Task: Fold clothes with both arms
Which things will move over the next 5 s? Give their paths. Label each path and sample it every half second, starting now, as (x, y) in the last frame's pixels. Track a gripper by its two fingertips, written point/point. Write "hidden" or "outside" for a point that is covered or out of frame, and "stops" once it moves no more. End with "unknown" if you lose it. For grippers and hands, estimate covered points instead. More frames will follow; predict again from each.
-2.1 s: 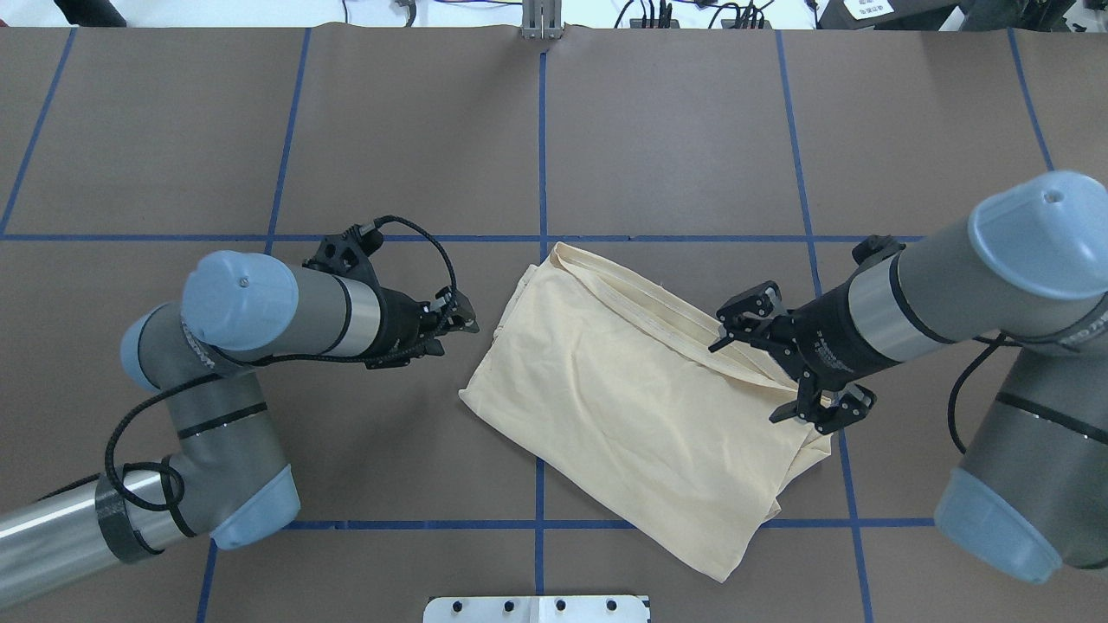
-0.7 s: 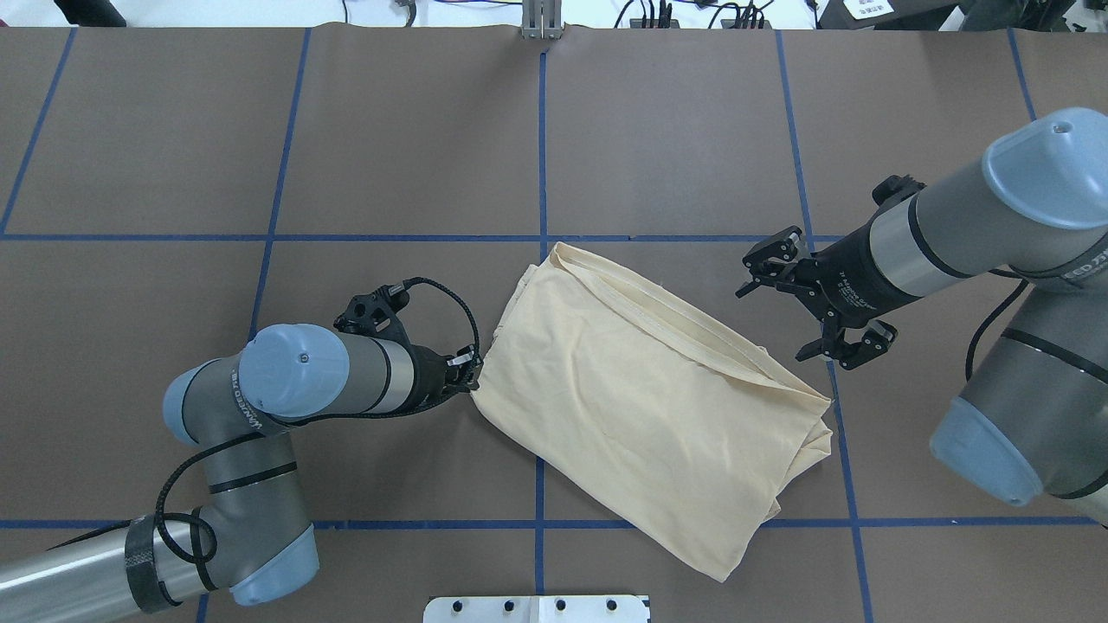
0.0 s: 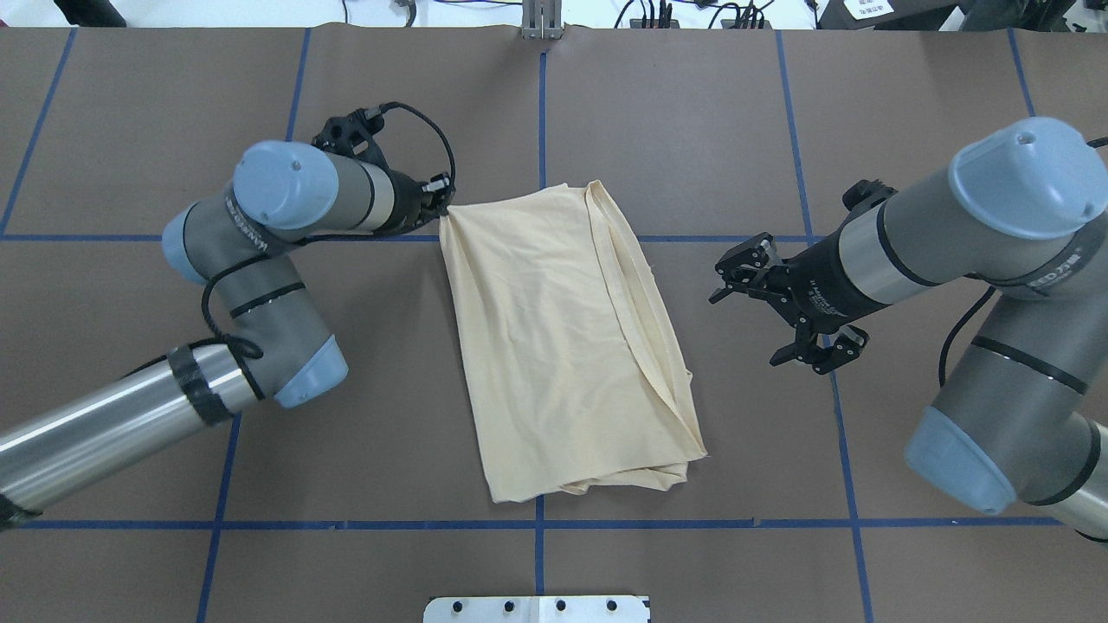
cream shirt: (568, 346) (529, 304) stops
robot's left gripper: (442, 217)/(444, 216) (414, 132)/(435, 121) (357, 125)/(386, 107) (338, 127)/(367, 108) (335, 128)/(365, 109) (334, 133)/(363, 113) (334, 135)/(364, 115) (335, 135)/(364, 116) (354, 174)/(381, 150) (396, 310)/(418, 281) (423, 397)/(443, 366)
robot's right gripper: (717, 299)/(773, 355) (659, 325)/(713, 376) (613, 388)/(650, 448) (582, 397)/(608, 457) (589, 392)/(613, 449) (593, 390)/(617, 446) (595, 401)/(612, 440) (600, 423)/(601, 426) stops

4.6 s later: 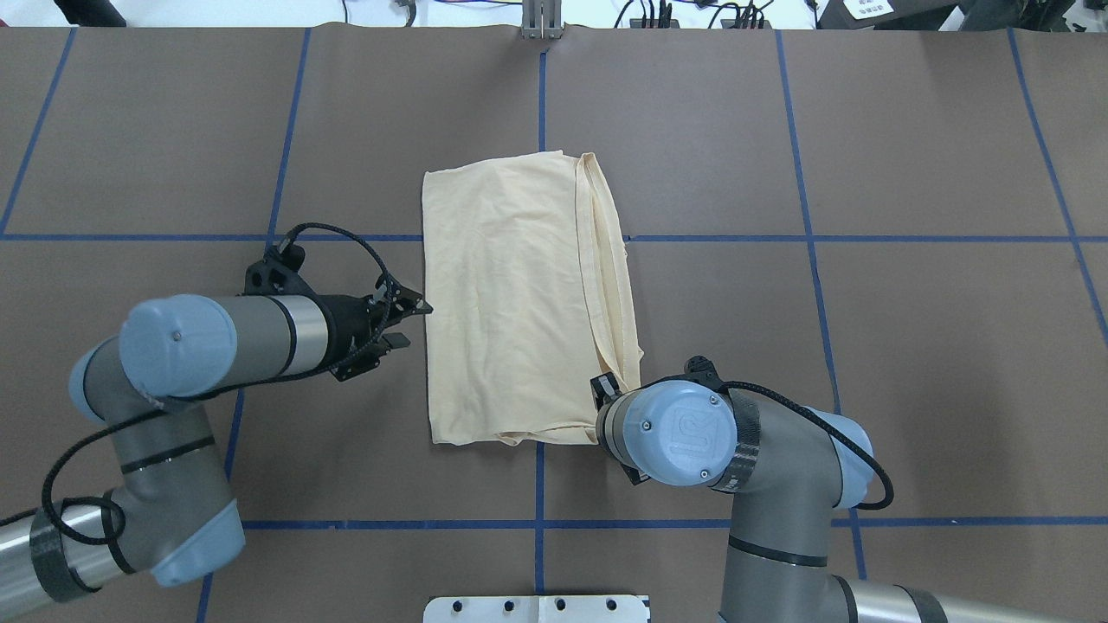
cream shirt: (526, 303) (526, 303) (526, 303) (526, 305) (522, 314) (519, 324) (517, 318) (512, 301) (504, 285) (504, 275) (507, 270)
robot's left gripper: (407, 338)/(428, 308) (425, 406)/(445, 375) (426, 435)/(448, 404) (430, 451)/(449, 424) (441, 431)/(442, 430) (426, 444)/(426, 443) (412, 452)/(413, 450) (418, 311)/(418, 310) (394, 229)/(395, 228) (403, 218)/(404, 216) (372, 191)/(393, 166)
robot's right gripper: (608, 426)/(610, 429) (607, 425)/(609, 428) (607, 424)/(609, 427) (608, 423)/(609, 426) (611, 423)/(612, 426) (623, 429)/(624, 432) (629, 424)/(630, 428) (609, 307)/(610, 311) (574, 234)/(575, 237) (570, 208)/(571, 210) (577, 133)/(591, 162)

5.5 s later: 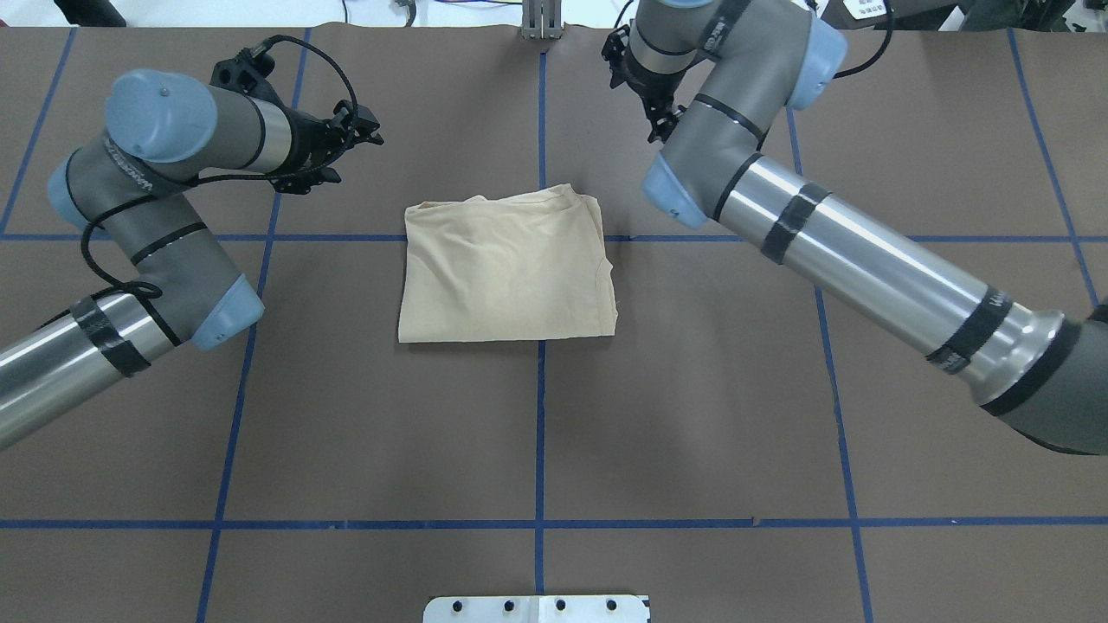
robot's left gripper: (338, 175)/(377, 142) (229, 159)/(284, 146) (25, 127)/(83, 148) outside outside outside outside outside outside outside outside
robot's right gripper: (623, 89)/(658, 138) (782, 76)/(833, 114) (976, 86)/(1038, 107) outside outside outside outside outside outside outside outside

